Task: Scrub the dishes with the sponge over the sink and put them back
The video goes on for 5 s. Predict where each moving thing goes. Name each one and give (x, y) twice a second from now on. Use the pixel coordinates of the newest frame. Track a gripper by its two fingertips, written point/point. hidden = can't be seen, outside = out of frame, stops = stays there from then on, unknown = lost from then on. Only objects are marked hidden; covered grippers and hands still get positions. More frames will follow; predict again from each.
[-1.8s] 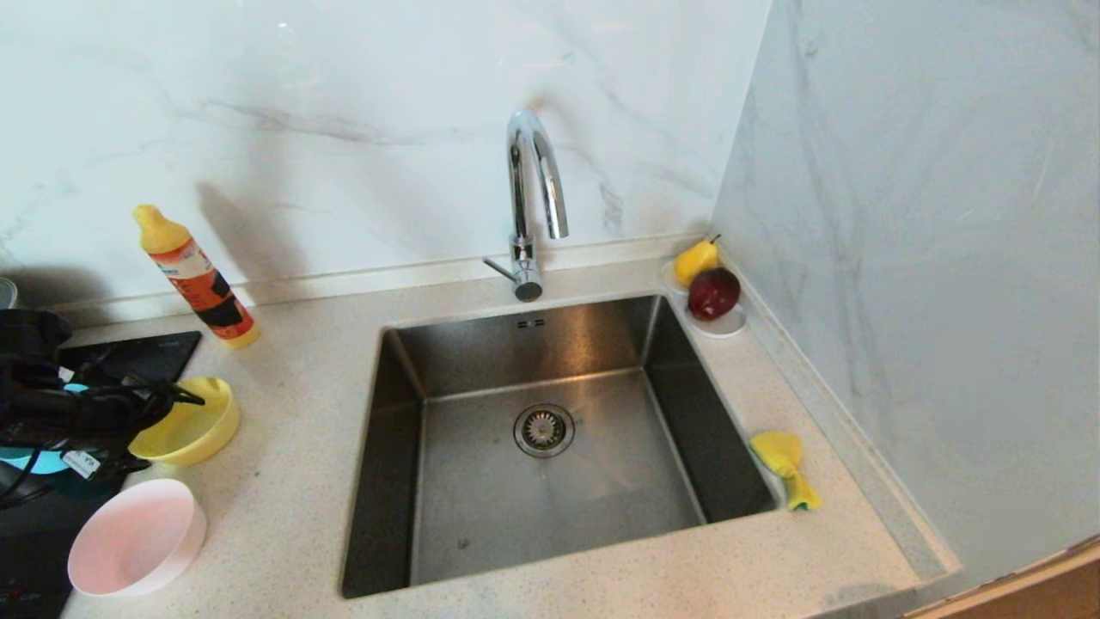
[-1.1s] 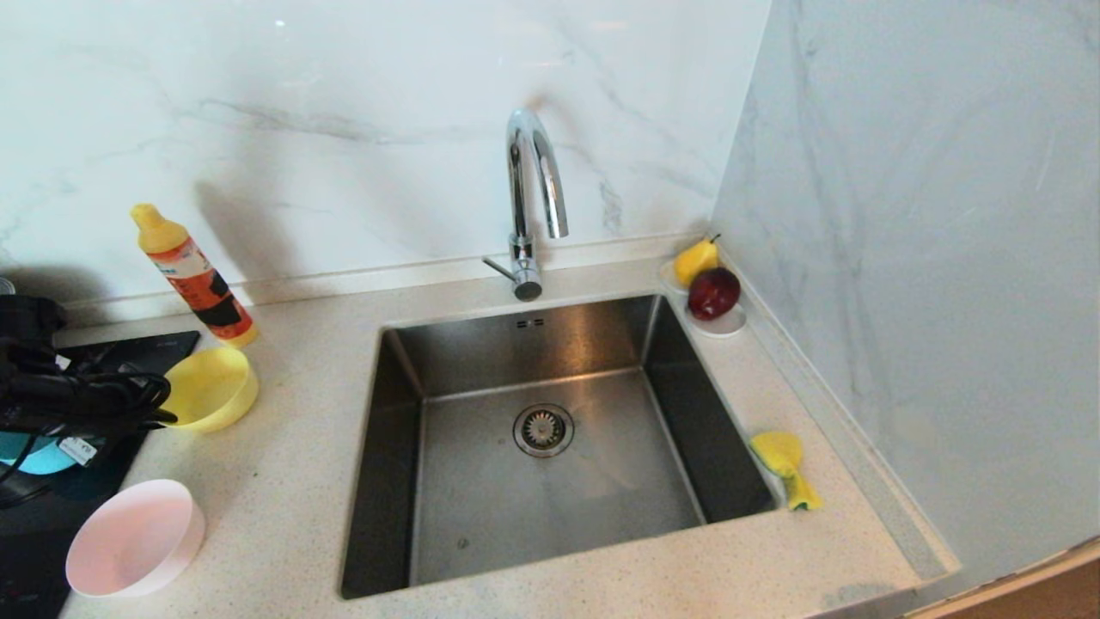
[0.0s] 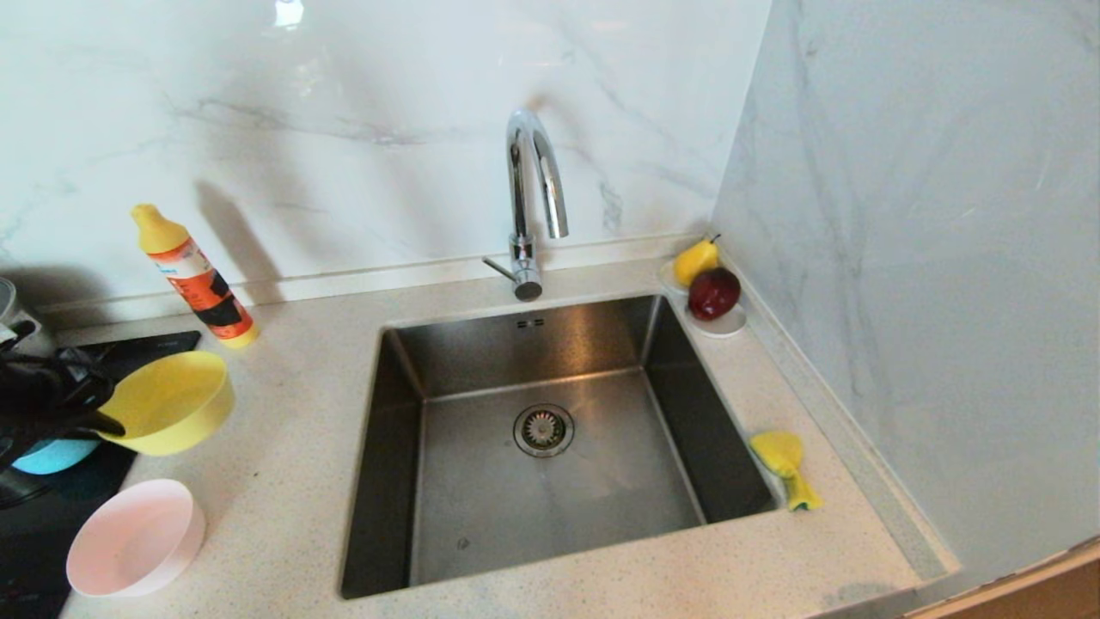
yellow bowl: (165, 404) (126, 477) (117, 502) (131, 514) (137, 516) (145, 516) stops
pink bowl: (136, 538) (136, 538) (136, 538) (146, 524) stops
robot's left gripper: (116, 433)/(117, 432) (68, 511)/(69, 510) (59, 544)/(61, 543) (72, 548)/(74, 547) (80, 551)/(82, 550) (58, 553)/(101, 513) (21, 501)/(65, 462) (16, 420)/(17, 419) outside/(13, 402) outside/(22, 421) outside/(22, 431)

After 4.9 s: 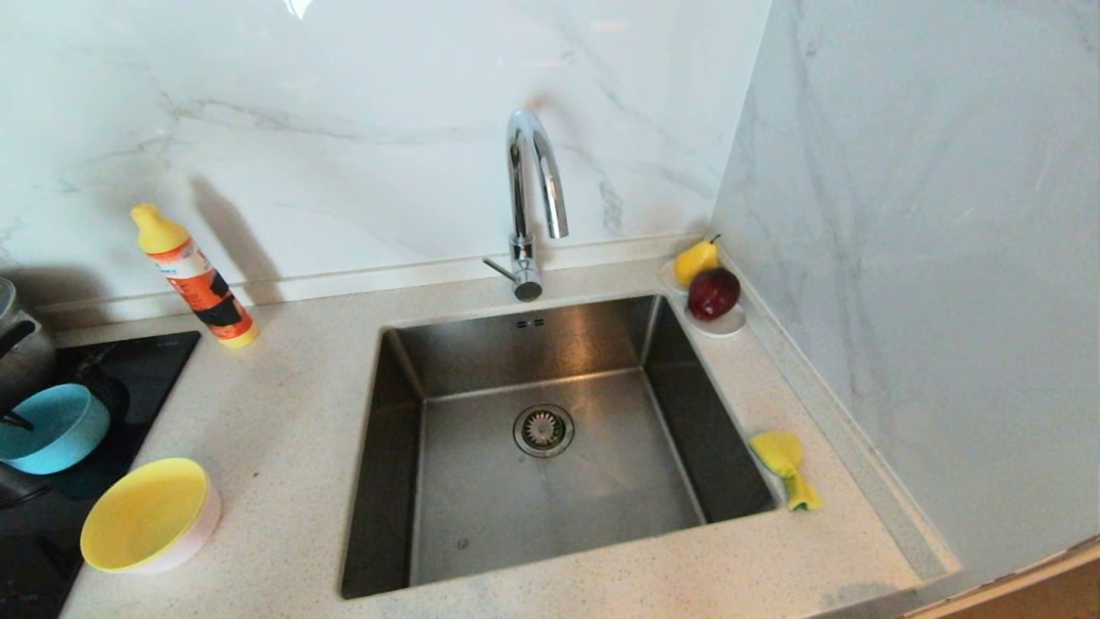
pink bowl: (151, 519) (151, 519) (151, 519) (151, 519) (151, 519) (151, 519) (151, 519) (151, 519) (151, 519) (154, 508) (156, 497)
blue bowl: (50, 428) (50, 428) (48, 430) (34, 442) (32, 425) (64, 423) (108, 451) (112, 468) (117, 476) stops
robot's left gripper: outside/(22, 429) outside/(23, 450) outside/(28, 461) outside outside (19, 455)/(21, 453) (66, 483)/(68, 482) (68, 501)/(70, 500) (73, 508)/(75, 507) (94, 505)/(95, 504) (85, 499)/(87, 498)

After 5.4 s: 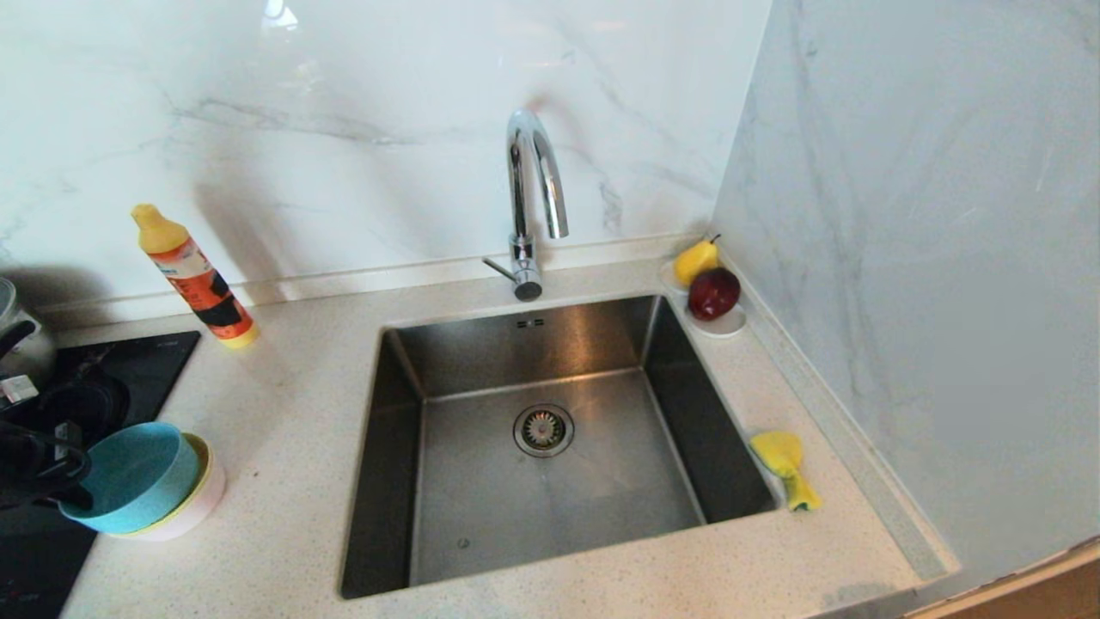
robot's left gripper: (82, 505)/(83, 505) (62, 518)/(105, 497) (15, 432)/(97, 395) (135, 286)/(138, 285) (286, 236)/(287, 236) (254, 202)/(255, 202) outside outside outside outside outside

